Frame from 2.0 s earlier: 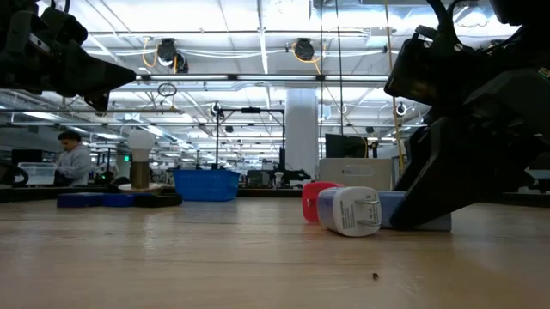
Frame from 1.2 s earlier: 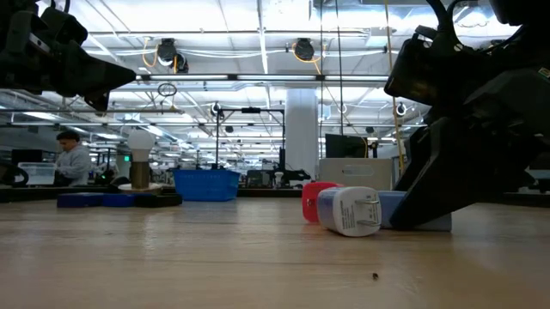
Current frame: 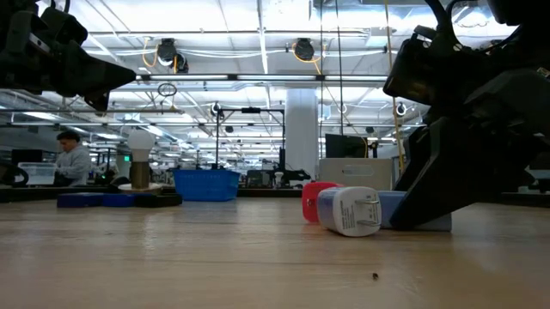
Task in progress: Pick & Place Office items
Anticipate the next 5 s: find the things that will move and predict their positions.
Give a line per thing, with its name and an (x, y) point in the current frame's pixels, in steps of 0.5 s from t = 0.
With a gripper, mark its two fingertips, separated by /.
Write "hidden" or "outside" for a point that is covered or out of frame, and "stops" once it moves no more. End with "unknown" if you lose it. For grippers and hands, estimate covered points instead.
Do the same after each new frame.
pale blue wall charger: (407, 211) (417, 209) (426, 206) (432, 185) (434, 140) (454, 80) (477, 38) (487, 23) (462, 41) (405, 69) (396, 89)
robot's right gripper: (412, 227)/(400, 216) (413, 227)/(401, 217) (418, 220)/(402, 210) (427, 194)/(406, 189) (431, 155)/(402, 157) (460, 87)/(408, 114) outside/(440, 26) (485, 11)/(448, 44) (453, 27)/(429, 52) (393, 66)/(389, 76) (376, 92)/(381, 99)

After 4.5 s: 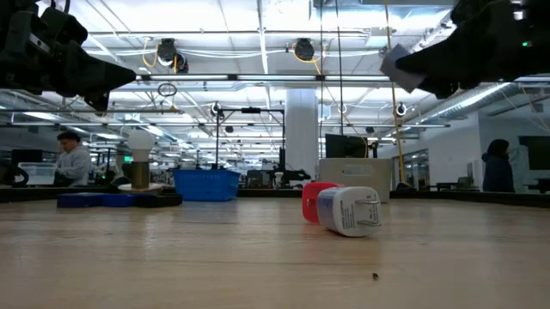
pale blue wall charger: (405, 69) (396, 89) (388, 110) (374, 135) (349, 143) (353, 167) (349, 163) (348, 163) (349, 172) hidden hidden
robot's right gripper: (393, 66)/(389, 76) (376, 92)/(381, 99) (375, 104)/(384, 112) (358, 128)/(369, 135) (341, 142)/(352, 144) (346, 163)/(358, 164) (345, 162)/(356, 162) (345, 155)/(357, 154) (347, 172)/(358, 169) stops

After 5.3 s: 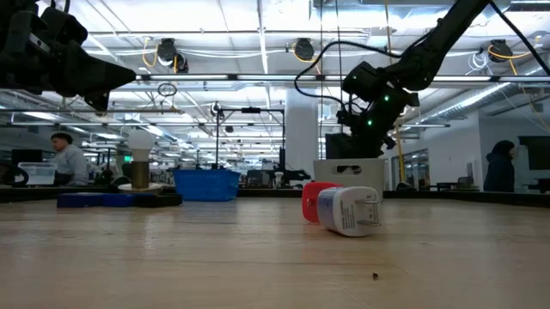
robot's right gripper: (343, 165)/(355, 162) (314, 126)/(325, 124) (288, 98)/(297, 100) (294, 67)/(293, 74) (357, 1)/(336, 23) outside/(375, 22) outside/(407, 15) (424, 33)/(405, 52) (405, 67)/(390, 85) (376, 167)/(358, 164) (339, 192)/(322, 174)

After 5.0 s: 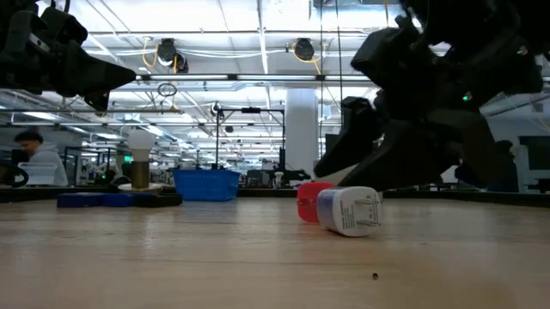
red wall charger: (321, 202) (322, 203) (324, 203) (324, 203) (324, 203) (325, 203) (325, 203) (326, 203) (326, 202) (327, 200) (337, 180)
robot's right gripper: (339, 192)/(322, 174) (331, 205)/(314, 191) (332, 205)/(316, 196) (333, 205)/(317, 197) (333, 205)/(317, 198) (330, 204)/(320, 199) (330, 203)/(320, 198) (330, 203)/(320, 199) (330, 204)/(320, 199) (331, 203)/(320, 198) (338, 179)/(327, 176)

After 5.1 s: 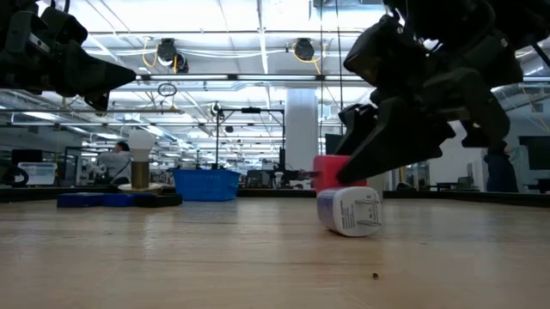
red wall charger: (339, 175) (372, 127) (401, 121) (412, 124) (410, 116) (401, 112) (392, 112) (375, 115) (351, 143) (346, 168) hidden
robot's right gripper: (344, 174)/(332, 171) (375, 125)/(362, 129) (399, 116)/(391, 120) (409, 119)/(403, 122) (410, 116)/(407, 119) (395, 109)/(396, 112) (387, 110)/(393, 110) (368, 109)/(375, 111) (341, 138)/(348, 140) (344, 169)/(352, 169) (343, 170)/(352, 170)

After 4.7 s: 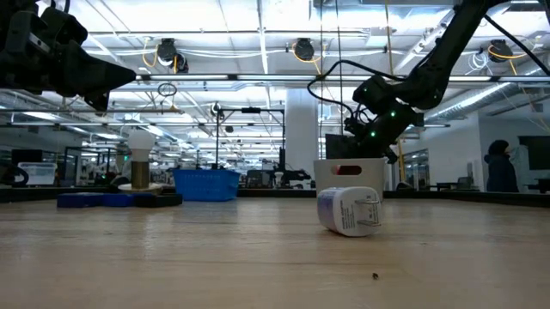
white and purple wall charger: (349, 211) (349, 211) (349, 211) (349, 211) (349, 211) (349, 211) (349, 211) (349, 211) (366, 210) (381, 209) (383, 209)
robot's right gripper: (344, 171)/(353, 171) (342, 170)/(353, 170) (327, 140)/(338, 141) (306, 68)/(305, 80) outside/(323, 18) (374, 34)/(336, 64) (331, 154)/(313, 151) (317, 109)/(317, 124) (348, 191)/(352, 186) (386, 205)/(392, 198) (377, 221)/(372, 210)

